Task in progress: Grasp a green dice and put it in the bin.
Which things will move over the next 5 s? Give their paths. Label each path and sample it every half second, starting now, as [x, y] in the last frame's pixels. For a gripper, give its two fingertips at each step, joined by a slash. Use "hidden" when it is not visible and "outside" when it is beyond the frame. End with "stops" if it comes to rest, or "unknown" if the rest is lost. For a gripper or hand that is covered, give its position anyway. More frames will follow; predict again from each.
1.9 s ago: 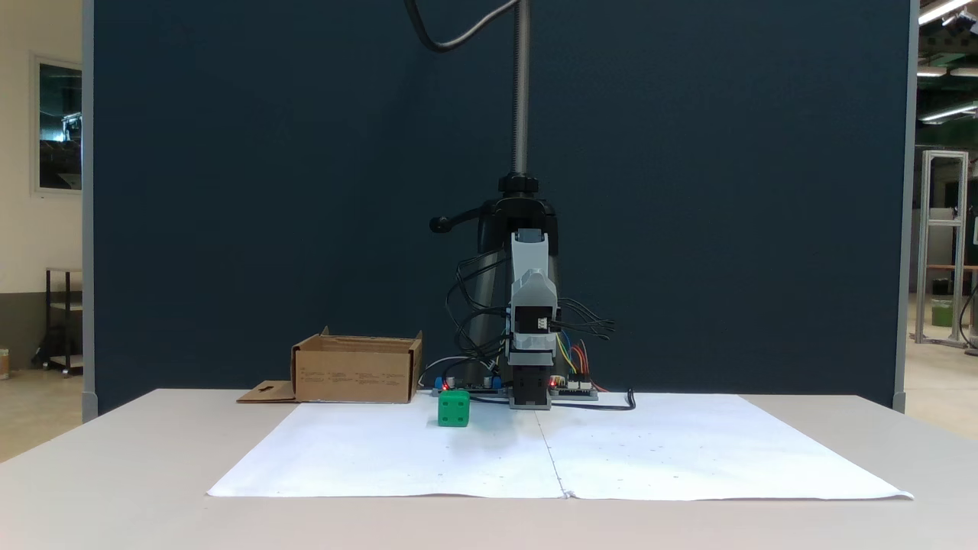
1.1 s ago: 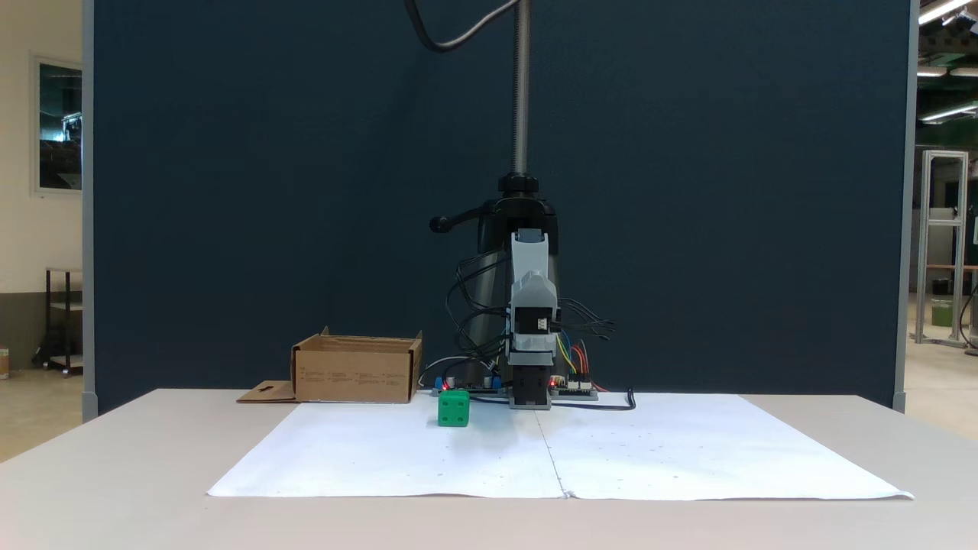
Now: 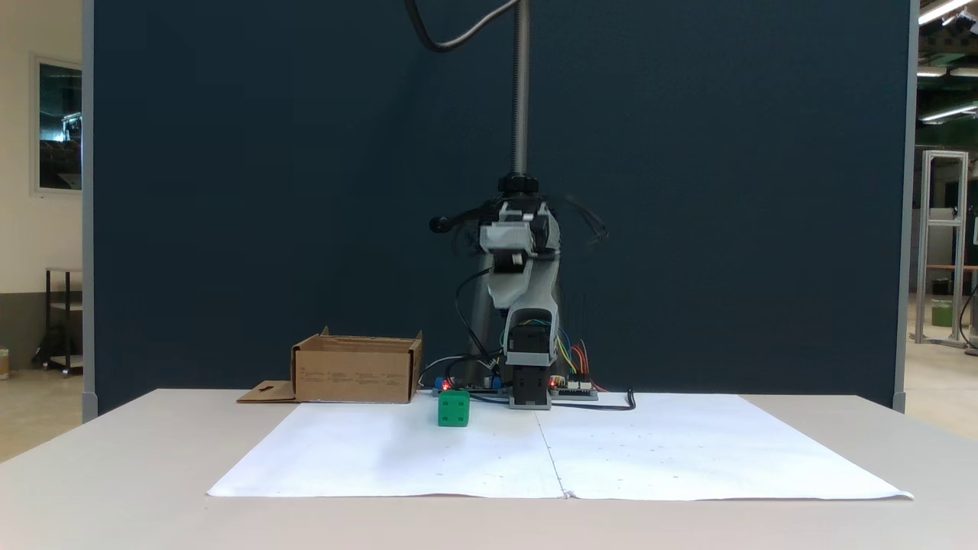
gripper: [496, 235]/[502, 281] [474, 332]/[492, 340] [490, 358]/[497, 349] [472, 372]/[480, 365] [459, 383]/[467, 373] [455, 391]/[462, 380] [457, 396]/[468, 386] [450, 404]/[465, 399] [452, 416]/[463, 408] [454, 422]/[461, 414] [452, 431]/[457, 427]

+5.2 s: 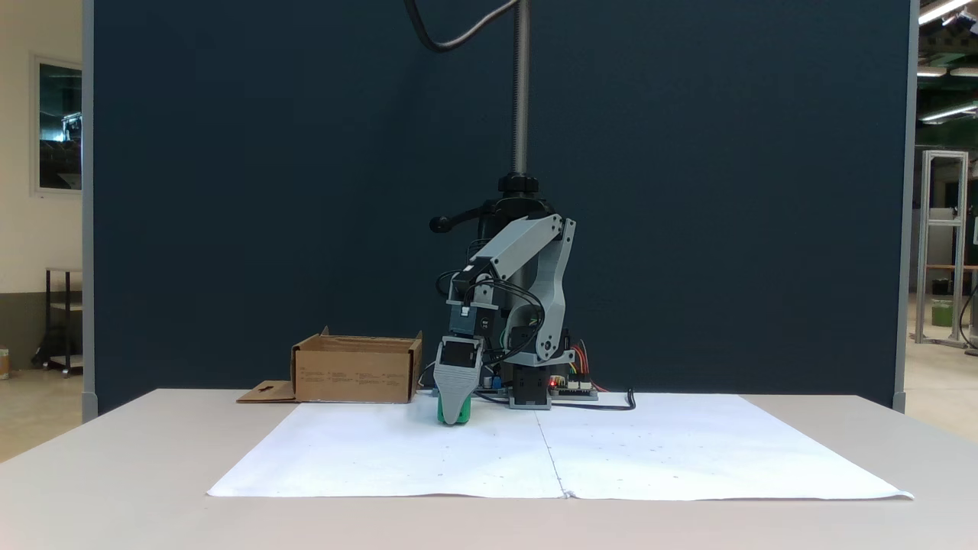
green dice: [454, 408] [430, 381] [392, 322] [379, 294] [368, 304] [359, 317] [355, 336] hidden hidden hidden hidden
gripper: [455, 432]/[458, 429] [418, 410]/[422, 413] [362, 315]/[377, 329] [344, 302]/[363, 314] [339, 314]/[360, 322] [334, 331]/[353, 336] [324, 331]/[359, 340] [301, 296]/[337, 315] [321, 236]/[356, 268] [433, 205]/[451, 247] [523, 234]/[525, 277]

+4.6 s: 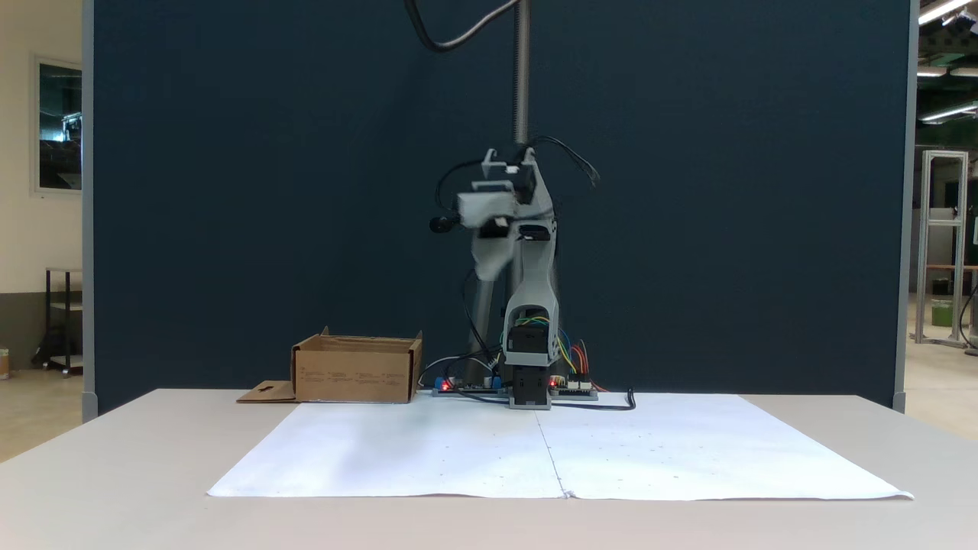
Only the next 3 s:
gripper: [473, 218]/[484, 258] [527, 227]/[529, 273] [535, 254]/[535, 303] [540, 311]/[539, 358] [544, 320]/[541, 368] [543, 259]/[542, 309] [542, 238]/[541, 284]

